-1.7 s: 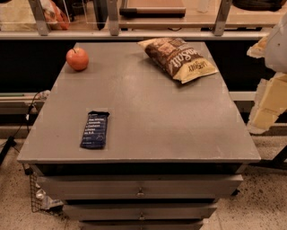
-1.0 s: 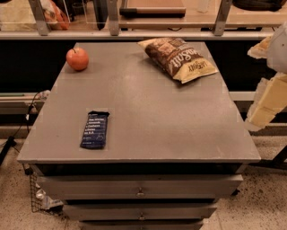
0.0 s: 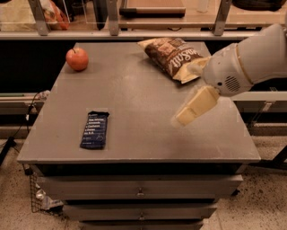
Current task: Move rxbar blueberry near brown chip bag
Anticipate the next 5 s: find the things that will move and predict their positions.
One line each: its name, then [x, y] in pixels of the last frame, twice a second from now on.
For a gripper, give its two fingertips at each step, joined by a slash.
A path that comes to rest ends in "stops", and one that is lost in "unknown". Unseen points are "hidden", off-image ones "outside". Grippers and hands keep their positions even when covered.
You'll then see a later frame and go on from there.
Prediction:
robot gripper with yellow fingers: [176, 123]/[189, 67] [146, 129]/[161, 75] [116, 136]/[132, 84] [92, 137]/[108, 93] [87, 125]/[96, 106] [87, 124]/[94, 108] [87, 122]/[92, 110] [88, 121]/[91, 111] [88, 119]/[91, 112] [89, 118]/[91, 112] [90, 116]/[91, 112]

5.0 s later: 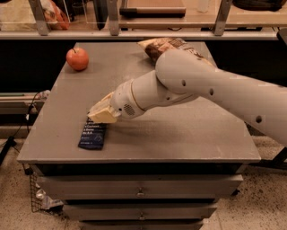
dark blue RXBAR snack bar: [94, 131] [95, 132] [96, 136] [97, 140] [97, 140] [97, 140] [97, 138] [96, 135] [97, 130] [97, 126] [97, 126]
robot gripper with yellow fingers: [90, 116]/[91, 112] [91, 117]/[92, 112] [91, 128]/[100, 99] [91, 139]/[109, 87] [91, 137]/[109, 95] [91, 130]/[104, 106] [93, 124]/[98, 112] [94, 119]/[96, 114] [94, 107]/[95, 103] [102, 92]/[102, 88] [120, 91]/[120, 87]

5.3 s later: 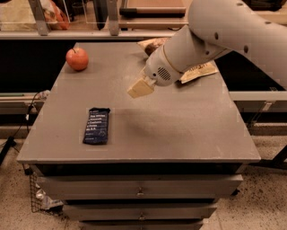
dark blue RXBAR snack bar: [97, 126] [97, 126] [97, 126] [97, 126] [97, 123] [97, 120] [97, 116] [97, 114] [97, 113] [97, 113] [96, 111]
robot gripper with yellow fingers: [130, 93]/[130, 90] [120, 110]/[126, 91] [110, 127]/[123, 93] [101, 142]/[118, 96] [97, 141]/[115, 98] [95, 135]/[113, 98] [95, 130]/[111, 100] [97, 125]/[108, 101] [98, 123]/[107, 102] [98, 122]/[106, 103] [99, 122]/[105, 104]

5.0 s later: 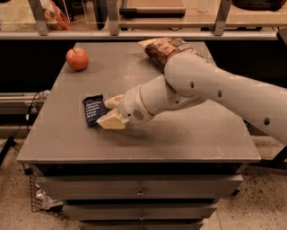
dark blue RXBAR snack bar: [96, 111] [95, 111] [94, 111] [90, 113] [90, 115] [90, 115] [90, 115] [90, 115] [90, 115] [90, 112] [88, 102]
robot gripper with yellow fingers: [99, 122]/[105, 104] [99, 121]/[104, 105] [99, 121]/[103, 106] [97, 125]/[101, 110] [93, 139]/[100, 111] [96, 131]/[106, 82] [98, 124]/[112, 53] [97, 128]/[113, 63] [95, 132]/[113, 74] [92, 126]/[108, 85] [91, 113]/[97, 99]

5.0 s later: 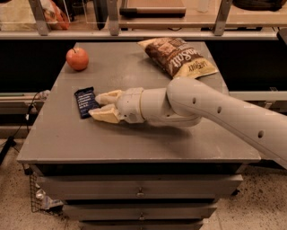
dark blue RXBAR snack bar: [88, 102] [87, 100] [93, 96] [107, 88] [134, 77] [159, 71] [177, 73] [179, 76] [177, 80] stops
robot gripper with yellow fingers: [91, 113]/[97, 99] [95, 103]/[97, 97] [103, 93]/[103, 89] [118, 80]/[118, 77] [144, 66]/[144, 62] [167, 55]/[166, 51] [185, 53]/[184, 49] [188, 61]/[191, 47] [187, 78]/[200, 33] [188, 83]/[202, 32] [193, 92]/[206, 40]

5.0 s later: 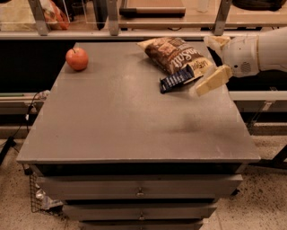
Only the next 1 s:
robot gripper with yellow fingers: [193, 92]/[206, 40] [197, 94]/[210, 41] [205, 96]/[218, 44]

